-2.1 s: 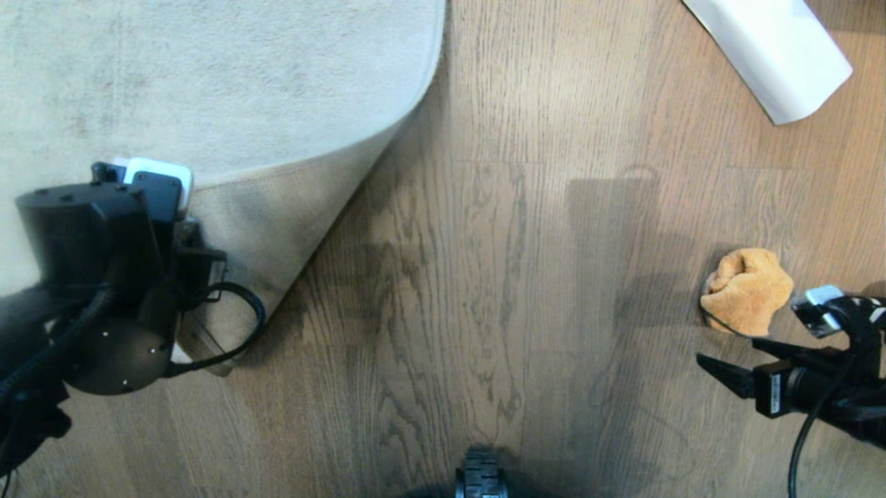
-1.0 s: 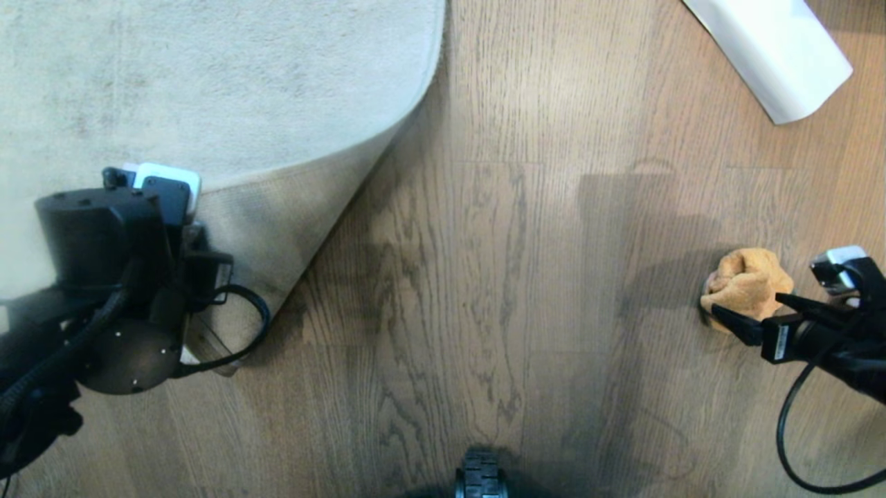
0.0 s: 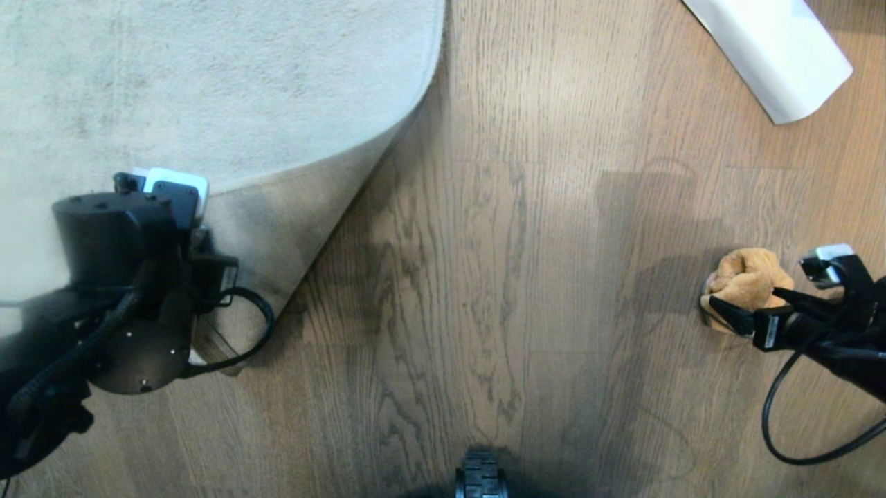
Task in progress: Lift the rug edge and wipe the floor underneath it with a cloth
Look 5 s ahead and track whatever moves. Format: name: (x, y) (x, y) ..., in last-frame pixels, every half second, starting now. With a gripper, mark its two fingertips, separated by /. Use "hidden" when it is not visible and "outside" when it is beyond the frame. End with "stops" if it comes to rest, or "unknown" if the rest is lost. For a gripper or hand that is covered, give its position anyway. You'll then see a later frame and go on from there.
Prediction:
orange cloth: (745, 290) (744, 290) (743, 290) (738, 292) (737, 289) (688, 298) (602, 321) (528, 340) (457, 360) (389, 377) (375, 366)
robot's left gripper: (168, 253)/(199, 255) (169, 253)/(200, 256) (169, 254)/(200, 257) (169, 254)/(199, 256) (167, 252)/(198, 255) (165, 252)/(196, 255) (165, 255)/(196, 258) (165, 259)/(196, 262) (157, 266)/(189, 269) stops
robot's right gripper: (715, 299)/(780, 292) (710, 297)/(774, 290) (714, 293)/(763, 288) (737, 290)/(740, 290) (742, 287)/(745, 287) (694, 295)/(697, 294) (605, 316)/(608, 315) (538, 321)/(541, 320) (487, 355)/(490, 353) (393, 376)/(396, 373) (378, 364)/(381, 362)

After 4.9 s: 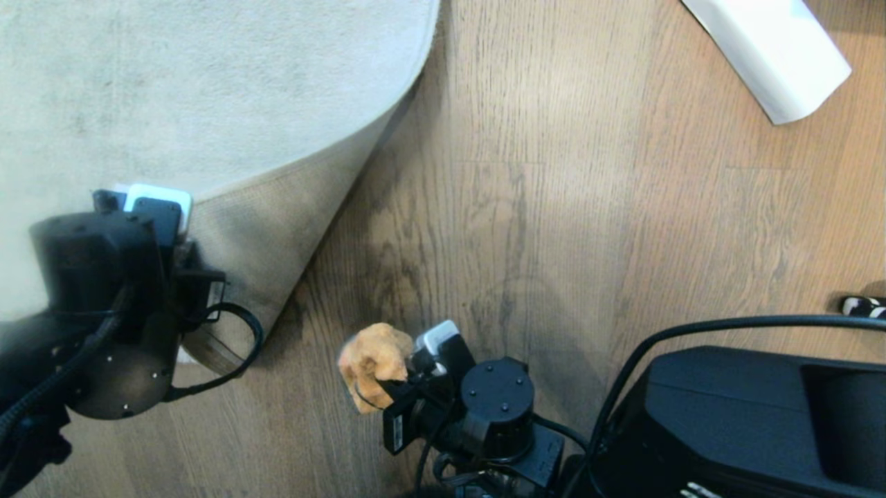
orange cloth: (377, 367) (366, 359) (345, 333) (342, 332) (349, 329) (359, 310) (367, 284) (380, 255) (378, 270) (358, 293) (285, 326)
light grey rug: (188, 149) (187, 150) (175, 154) (167, 156) stops
robot's left gripper: (155, 267)/(187, 269) (153, 267)/(185, 269) (108, 256)/(144, 256) (62, 235)/(101, 233) (50, 227)/(91, 225) (52, 231)/(92, 229) (54, 233)/(94, 230) (53, 235)/(93, 233) stops
robot's right gripper: (379, 366)/(383, 364) (368, 358)/(371, 357) (343, 329)/(347, 328) (337, 329)/(341, 327) (353, 327)/(357, 325) (380, 297)/(383, 296) (400, 264)/(403, 263) (429, 236)/(432, 236) (437, 231)/(440, 230) (355, 289)/(359, 287) (280, 338)/(285, 336)

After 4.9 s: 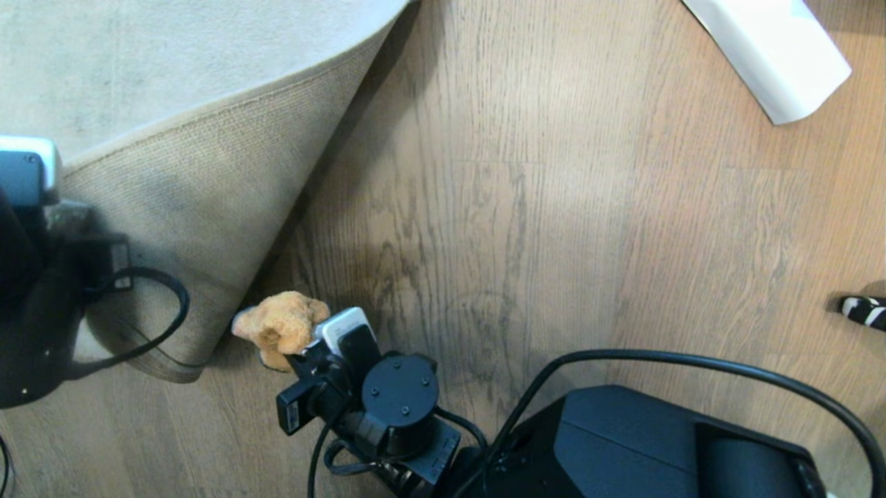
orange cloth: (282, 328) (302, 313) (327, 298) (370, 282) (391, 263) (403, 240) (401, 238) (372, 264) (343, 290) (339, 302) (362, 298)
robot's left gripper: (49, 237)/(89, 235) (47, 241)/(87, 238) (45, 244)/(85, 242) (41, 249)/(82, 247) (41, 249)/(82, 247) (40, 249)/(81, 247) (40, 249)/(81, 247) (40, 249)/(81, 247) (42, 254)/(83, 251) stops
robot's right gripper: (283, 337)/(287, 335) (288, 330)/(293, 328) (328, 302)/(332, 301) (380, 277)/(384, 276) (411, 250)/(414, 250) (436, 226)/(439, 226) (442, 218)/(445, 218) (395, 254)/(399, 253) (334, 306)/(338, 304) (333, 315)/(337, 313) (363, 300)/(366, 298)

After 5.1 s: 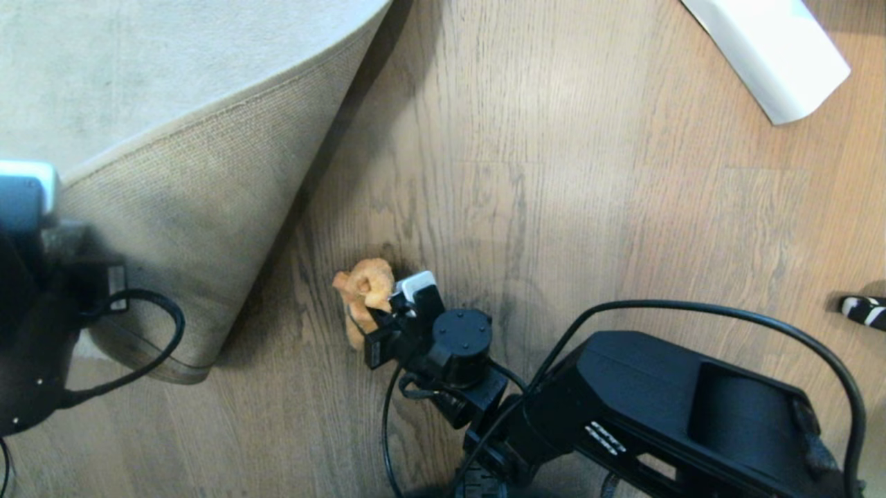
orange cloth: (365, 297) (388, 271) (404, 250) (400, 248) (356, 283) (312, 318) (334, 313) (375, 301) (388, 274) (403, 241) (430, 202)
robot's right gripper: (369, 295)/(372, 294) (412, 256)/(415, 255) (438, 231)/(441, 230) (435, 231)/(438, 231) (340, 298)/(344, 297) (307, 331)/(311, 328) (326, 329)/(329, 327) (381, 294)/(384, 293) (408, 263)/(411, 262) (444, 224)/(448, 224) (472, 198)/(476, 198)

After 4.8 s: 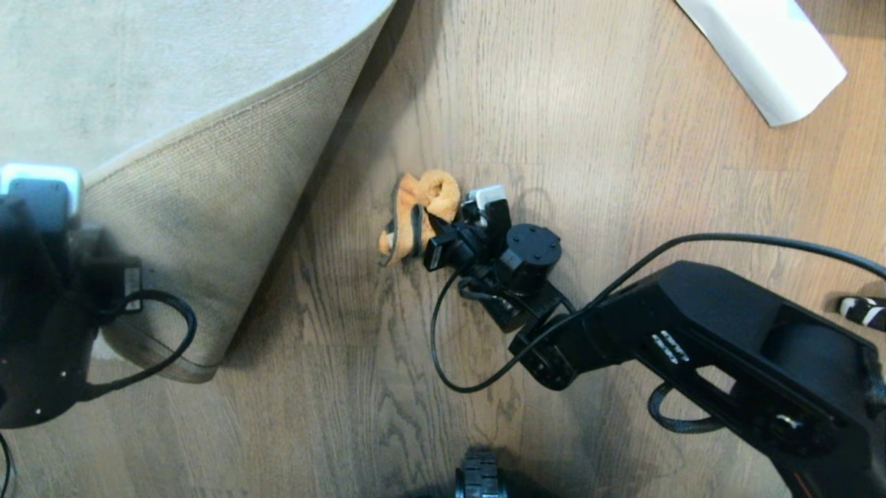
orange cloth: (419, 214) (445, 185) (488, 161) (545, 160) (610, 165) (689, 187) (760, 216) (803, 255) (800, 290) (785, 294) (779, 298)
robot's right gripper: (466, 206)/(469, 205) (490, 183)/(493, 182) (521, 165)/(525, 165) (564, 165)/(567, 165) (634, 164)/(638, 164) (707, 180)/(711, 180) (781, 213)/(786, 213) (828, 252)/(833, 253) (819, 290)/(824, 290) (800, 293)/(804, 293) (796, 293)/(801, 293)

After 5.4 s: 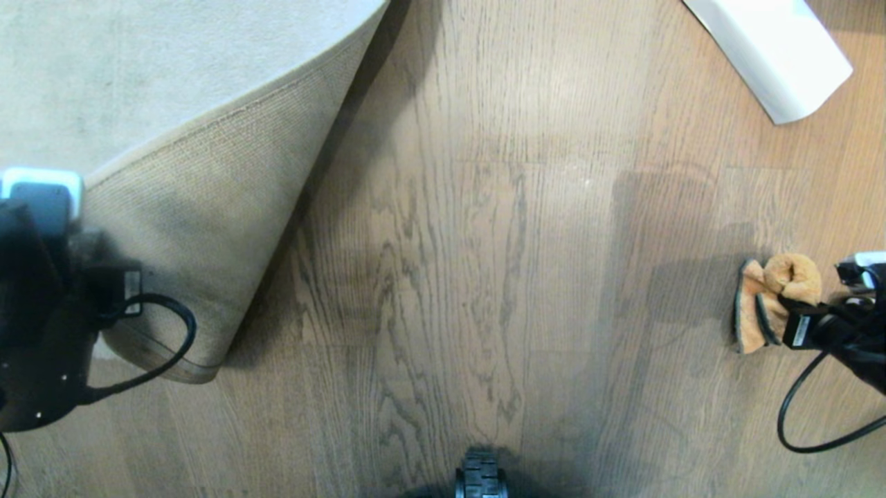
robot's left gripper: (63, 264)/(101, 262) (65, 264)/(103, 263) (65, 264)/(103, 263) (65, 265)/(103, 263) (64, 265)/(103, 263) (65, 264)/(103, 263) (64, 263)/(102, 262) (63, 263)/(101, 262) (65, 267)/(103, 265) (62, 270)/(100, 269) (49, 276)/(87, 274)
robot's right gripper: (791, 297)/(796, 297) (775, 299)/(808, 299) (762, 297)/(820, 298) (764, 288)/(835, 288) (770, 288)/(846, 286) (777, 281)/(844, 277) (813, 281)/(815, 281) (815, 320)/(816, 320) (830, 337)/(832, 336) (855, 376)/(857, 375) (859, 391)/(861, 391)

